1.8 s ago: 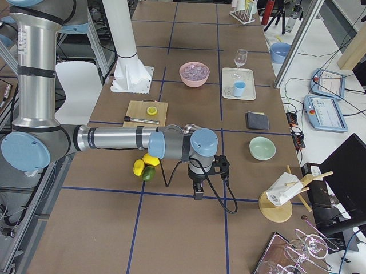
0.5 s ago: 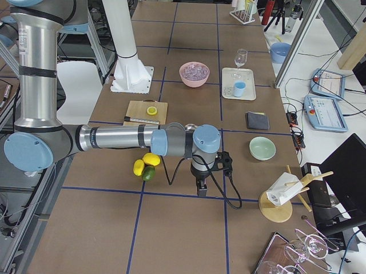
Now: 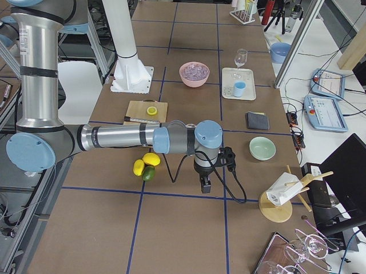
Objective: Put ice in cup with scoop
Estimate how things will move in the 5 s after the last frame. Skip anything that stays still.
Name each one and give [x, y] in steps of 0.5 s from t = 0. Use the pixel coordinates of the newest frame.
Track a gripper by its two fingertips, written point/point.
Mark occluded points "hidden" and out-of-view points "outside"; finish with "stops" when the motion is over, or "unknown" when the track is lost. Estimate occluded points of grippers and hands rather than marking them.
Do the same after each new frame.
robot's left gripper: outside outside outside [222, 8]/[213, 12] [219, 23]/[209, 26] [215, 38]/[204, 39] [206, 51]/[195, 51] [201, 62]/[189, 62] [201, 67]/[189, 67] stops
robot's right gripper: [201, 170]/[204, 189] [205, 167]/[209, 187] [207, 164]/[213, 183] [207, 163]/[213, 182] [207, 163]/[213, 182] [207, 163]/[213, 182] [207, 160]/[212, 179] [206, 157]/[211, 176] [206, 151]/[211, 170] [205, 134]/[208, 151] [195, 116]/[195, 131]

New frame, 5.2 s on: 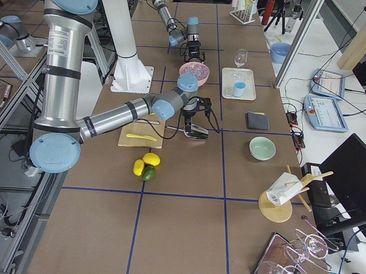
metal scoop: [192, 132] [192, 132] [192, 132] [192, 132] [192, 132] [193, 125] [194, 117] [196, 104] [198, 90] [199, 76] [195, 74]
robot's right gripper: [189, 116]/[188, 131] [178, 121]/[176, 134] [176, 119]/[173, 130] [174, 122]/[172, 131] [172, 126]/[171, 133] [172, 127]/[171, 129] [173, 119]/[173, 122] [179, 111]/[181, 114] [187, 94]/[189, 96] [186, 83]/[189, 85] [180, 77]/[182, 78]

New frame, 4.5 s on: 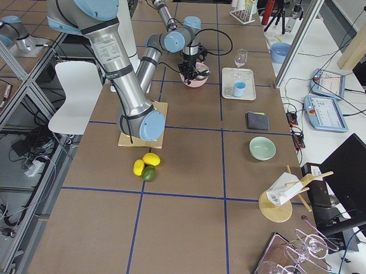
metal scoop: [200, 75] [194, 74] [189, 72] [186, 71] [185, 73] [187, 73] [188, 74] [189, 75] [191, 76] stops
robot's right gripper: [186, 83]/[189, 84] [179, 77]/[182, 78] [175, 72]/[178, 73] [175, 70]/[178, 71] [174, 71]/[176, 72] [173, 72]/[176, 73] [176, 75]/[179, 76] [178, 78]/[181, 79] [178, 82]/[181, 83] [180, 84]/[182, 85] [181, 83]/[184, 85]

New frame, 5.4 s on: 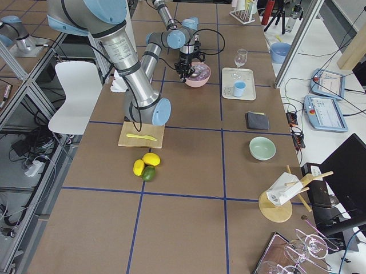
metal scoop: [193, 74] [196, 67] [206, 66] [216, 68] [225, 72] [233, 75] [233, 77] stops
robot's right gripper: [182, 81]/[184, 82] [183, 76]/[186, 78] [191, 74]/[193, 76] [198, 76]/[200, 78] [209, 78]/[210, 80] [215, 80]/[217, 81] [218, 84]/[220, 85] [219, 84]/[222, 85] [222, 83]/[225, 83] [223, 82]/[226, 83] [227, 79]/[231, 80]

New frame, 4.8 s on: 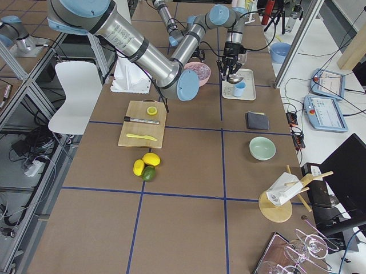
metal scoop: [234, 79] [235, 79] [237, 79] [234, 82] [228, 88] [220, 96] [211, 107] [204, 117] [197, 128] [195, 128] [193, 129]
robot's right gripper: [224, 81]/[227, 82] [229, 79]/[232, 79] [229, 79]/[232, 80] [224, 86]/[227, 87] [209, 90]/[211, 92] [195, 93]/[195, 96] [187, 105]/[186, 107] [180, 118]/[179, 121] [175, 123]/[174, 126] [171, 124]/[171, 127] [171, 125]/[170, 128]

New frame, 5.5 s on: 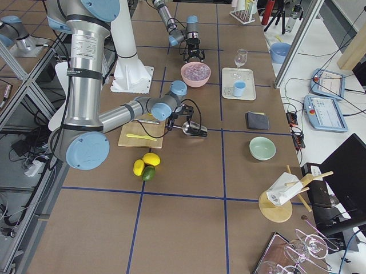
robot's left gripper: [201, 66]/[189, 67] [201, 66]/[189, 67] [202, 65]/[190, 66] [206, 60]/[194, 62] [216, 44]/[204, 46] [226, 25]/[216, 28] [223, 12]/[216, 16] outside/[215, 1] outside outside outside
robot's right gripper: [171, 125]/[170, 129] [175, 116]/[172, 129] [188, 118]/[187, 131] [199, 137]/[204, 151] [196, 153]/[202, 170] [184, 164]/[187, 183] [178, 171]/[179, 191] stops

